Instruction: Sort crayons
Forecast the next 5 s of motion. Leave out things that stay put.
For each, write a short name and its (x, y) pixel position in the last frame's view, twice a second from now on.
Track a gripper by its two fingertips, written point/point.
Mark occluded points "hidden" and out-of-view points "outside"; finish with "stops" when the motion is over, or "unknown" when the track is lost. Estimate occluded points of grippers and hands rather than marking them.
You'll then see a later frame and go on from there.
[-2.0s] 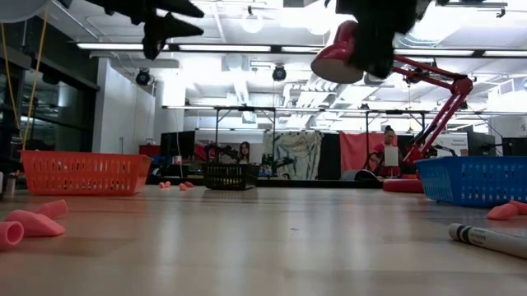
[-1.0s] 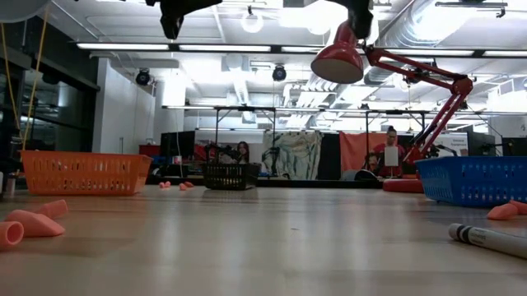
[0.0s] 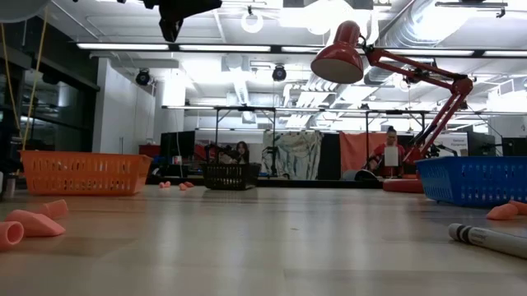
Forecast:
grey crayon: (492, 240) (492, 240) (492, 240) (496, 239) (484, 226) (408, 166) (333, 107) (271, 57) (262, 43) (253, 30) (202, 66)
robot's left gripper: (221, 3)/outside (219, 10)/outside (219, 10)/outside (219, 10)/outside (219, 10)/outside (218, 9)/outside (220, 5)/outside (223, 6)/outside (225, 6)/outside (225, 6)/outside outside
robot's right gripper: outside outside (494, 211)/outside (504, 268)/outside outside outside (358, 130)/(358, 130) (262, 33)/(262, 33) outside outside (214, 88)/(214, 88)

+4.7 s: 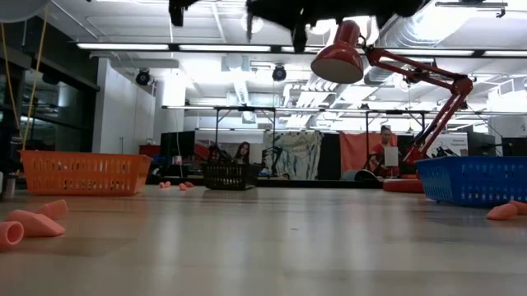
grey crayon: (249, 25) (170, 94) hidden hidden hidden hidden hidden hidden hidden hidden hidden
robot's right gripper: (248, 10)/(248, 10) (179, 96)/(179, 96) (128, 102)/(128, 102) (125, 106)/(130, 115) (134, 82)/(139, 102) (223, 102)/(225, 118) (292, 58)/(293, 81) outside/(299, 20) (298, 1)/(300, 23) outside/(305, 19) (318, 19)/(319, 44)

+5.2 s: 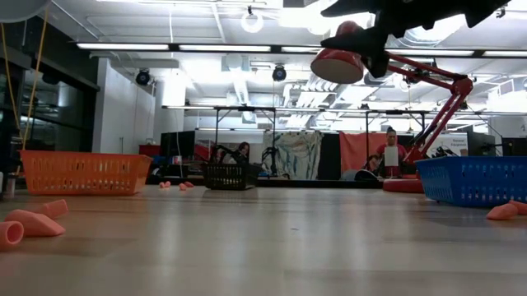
grey crayon: hidden hidden hidden hidden hidden hidden hidden hidden hidden (263, 12) (193, 62)
robot's left gripper: outside outside outside outside outside outside outside outside (264, 1)/(264, 1) outside (249, 44)/(249, 44)
robot's right gripper: (321, 19)/(321, 45) (319, 32)/(322, 56) (321, 38)/(325, 63) (323, 44)/(327, 68) (324, 47)/(329, 71) (323, 50)/(329, 72) (323, 50)/(329, 73) (323, 2)/(322, 33) outside outside/(307, 22) (304, 8)/(306, 29)

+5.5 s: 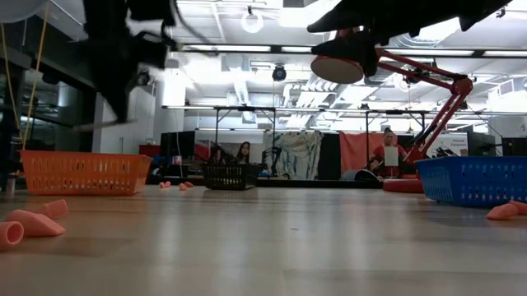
grey crayon: (104, 125) (85, 147) (91, 148) hidden hidden hidden hidden hidden hidden hidden hidden
robot's left gripper: (126, 122)/(126, 122) (105, 147)/(105, 147) (112, 147)/(110, 147) (188, 73)/(188, 69) outside outside outside outside (127, 11)/(127, 11) (132, 47)/(132, 47) (134, 65)/(134, 65)
robot's right gripper: (308, 33)/(311, 52) (305, 39)/(310, 57) (305, 38)/(310, 56) (303, 3)/(306, 23) outside/(314, 10) (319, 13)/(319, 13) (329, 1)/(329, 1) (330, 3)/(330, 3) (330, 5)/(330, 5) (331, 3)/(331, 3) (378, 28)/(378, 28)

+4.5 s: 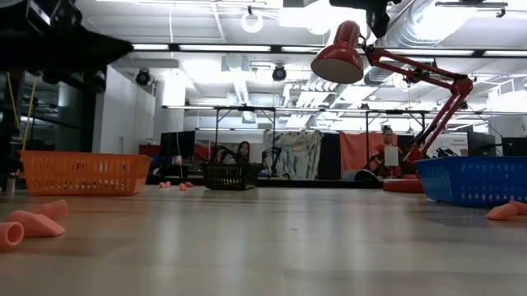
robot's left gripper: (132, 47)/(132, 47) (134, 65)/(134, 65) stops
robot's right gripper: (331, 3)/(331, 3) (378, 28)/(378, 28) (396, 45)/(396, 45) (409, 89)/(409, 89) (417, 80)/(417, 80) (430, 52)/(430, 52) (430, 63)/(430, 63) stops

